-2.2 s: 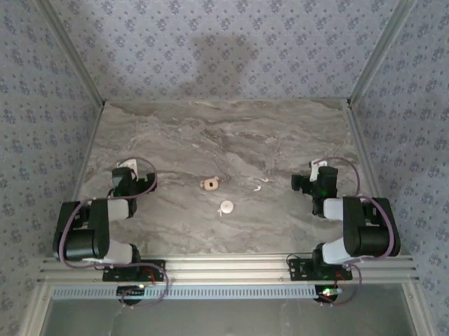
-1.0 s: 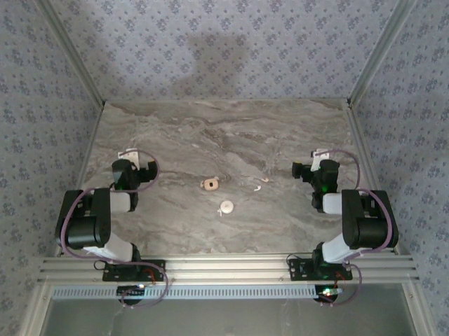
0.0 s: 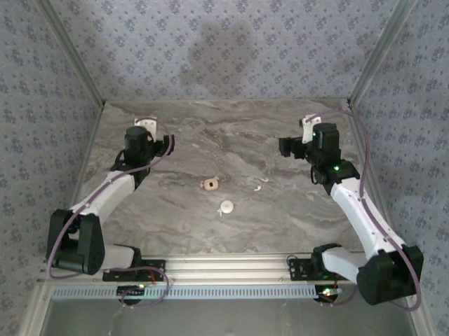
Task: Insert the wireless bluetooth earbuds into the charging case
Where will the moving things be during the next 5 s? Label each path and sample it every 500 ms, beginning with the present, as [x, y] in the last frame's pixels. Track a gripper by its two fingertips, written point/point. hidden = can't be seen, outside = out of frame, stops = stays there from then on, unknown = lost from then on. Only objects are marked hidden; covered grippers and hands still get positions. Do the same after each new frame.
white round charging case: [227, 207] [227, 207] [227, 207] [227, 207] [227, 207] [227, 207] [227, 207] [227, 207] [227, 205] [230, 196] [233, 188]
robot's left gripper: [148, 135]/[168, 136] [163, 163]/[181, 160] [182, 173]/[197, 175] [215, 188]/[227, 196] [223, 199]/[234, 208] [220, 200]/[232, 210] [220, 203]/[232, 213] [222, 204]/[232, 212] [220, 205]/[230, 213] [218, 201]/[225, 208] [231, 186]/[235, 195]
robot's right gripper: [285, 139]/[312, 136] [244, 180]/[268, 178] [257, 182]/[277, 189] [274, 184]/[290, 193] [275, 189]/[291, 200] [275, 191]/[290, 201] [275, 191]/[290, 202] [276, 191]/[290, 202] [275, 191]/[290, 202] [275, 192]/[290, 203] [268, 180]/[277, 184]

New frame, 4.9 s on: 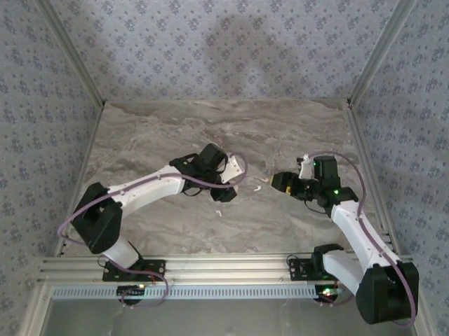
white round charging case: [232, 188] [235, 189] [238, 189] [240, 189] [242, 187] [241, 190] [238, 196] [234, 201] [235, 201] [237, 198] [239, 195]
robot's left gripper: [228, 185]/[234, 194] [237, 187]/[240, 198] [238, 188]/[240, 199] [236, 185]/[239, 196] [233, 182]/[238, 197] [226, 185]/[228, 202] [226, 196]/[225, 210] [228, 198]/[227, 209] [229, 200]/[228, 209] [232, 199]/[231, 203] [237, 194]/[237, 198]
robot's right gripper: [271, 182]/[281, 187] [251, 185]/[256, 186] [241, 188]/[246, 188] [237, 190]/[242, 190] [242, 190]/[244, 189] [246, 193]/[247, 189] [240, 202]/[239, 197] [238, 205]/[237, 200] [237, 206]/[236, 201] [241, 205]/[239, 191] [245, 201]/[244, 184]

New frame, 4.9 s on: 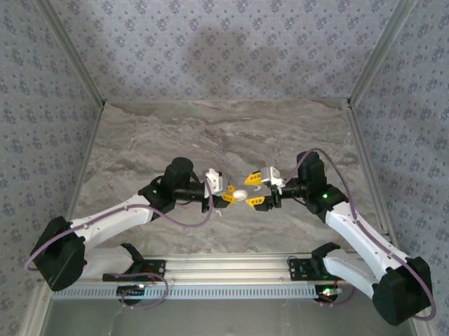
white round charging case: [239, 195] [239, 195] [238, 195] [237, 195] [237, 193] [233, 190] [219, 180] [194, 177] [180, 177] stops
robot's left gripper: [236, 195]/[236, 199] [237, 193]/[238, 197] [236, 194]/[236, 203] [235, 195]/[235, 203] [234, 195]/[234, 199] [234, 194]/[235, 198] [217, 183]/[218, 186] [193, 177]/[195, 178] [179, 181]/[182, 182] stops
robot's right gripper: [246, 201]/[245, 184] [242, 196]/[241, 189] [240, 196]/[239, 192] [238, 198]/[238, 194] [241, 192]/[240, 183] [243, 184]/[245, 172] [243, 173]/[250, 166] [223, 188]/[233, 184] [215, 204]/[224, 200] [215, 209]/[223, 205] [217, 212]/[222, 209]

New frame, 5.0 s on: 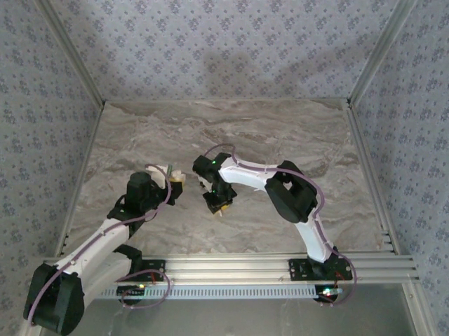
white round charging case: [178, 178] [184, 177] [213, 181] [229, 174] stops
white earbud: [220, 212] [225, 210] hidden [235, 171] [231, 171] [230, 172] [230, 174] [230, 177] stops
robot's left gripper: [179, 181]/[182, 182] [185, 182]/[188, 183] [212, 185]/[214, 188] [228, 178]/[229, 181] stops
robot's right gripper: [217, 212]/[222, 209] [222, 207]/[226, 206] [239, 169]/[242, 168] [236, 167]/[239, 165] [230, 171]/[233, 168] [229, 172]/[231, 170] [230, 175]/[232, 172] stops

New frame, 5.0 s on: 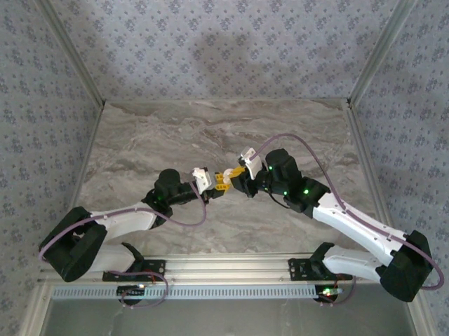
white round charging case: [229, 176] [229, 176] [229, 179] [230, 181] [230, 182] [231, 182] [231, 181] [232, 177] [232, 174] [233, 168] [233, 166]
white earbud: [229, 178] [229, 178] [229, 181] [230, 183] [231, 184] [232, 185] [232, 183] [234, 179] [235, 175] [236, 170] [235, 168]
robot's left gripper: [228, 180]/[230, 183] [228, 179]/[230, 183] [229, 182]/[230, 186] [230, 184]/[231, 188] [230, 185]/[231, 189] [231, 185]/[231, 189] [231, 184]/[232, 188] [231, 182]/[232, 185] [231, 178]/[232, 182] [232, 171]/[234, 174] [232, 171]/[234, 174]
robot's right gripper: [230, 177]/[232, 174] [230, 178]/[233, 174] [231, 182]/[234, 179] [233, 186]/[234, 182] [232, 186]/[234, 182] [236, 190]/[237, 185] [235, 190]/[236, 183] [236, 190]/[239, 175] [242, 178]/[247, 169] [242, 167]/[247, 163] [238, 166]/[242, 164]

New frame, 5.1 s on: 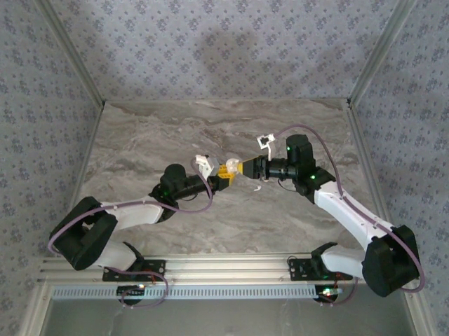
white round charging case: [233, 166] [232, 165] [232, 165] [232, 165] [230, 166] [227, 167] [223, 167] [220, 167] stops
white earbud: [235, 168] [234, 167] [234, 167] [233, 167] [231, 168] [229, 169] [226, 169] [222, 169] stops
robot's left gripper: [232, 171]/[234, 174] [232, 170]/[233, 173] [232, 170]/[233, 173] [232, 170]/[233, 173] [231, 170]/[233, 173] [226, 171]/[228, 174] [222, 171]/[224, 174] [219, 171]/[221, 174] stops
robot's right gripper: [238, 166]/[242, 165] [236, 169]/[239, 168] [233, 170]/[235, 169] [231, 170]/[233, 168] [239, 168]/[243, 167] [256, 172]/[262, 172] [264, 181]/[272, 182] [264, 187]/[273, 187] [258, 191]/[266, 191] [250, 180]/[257, 180] [253, 182]/[261, 182]

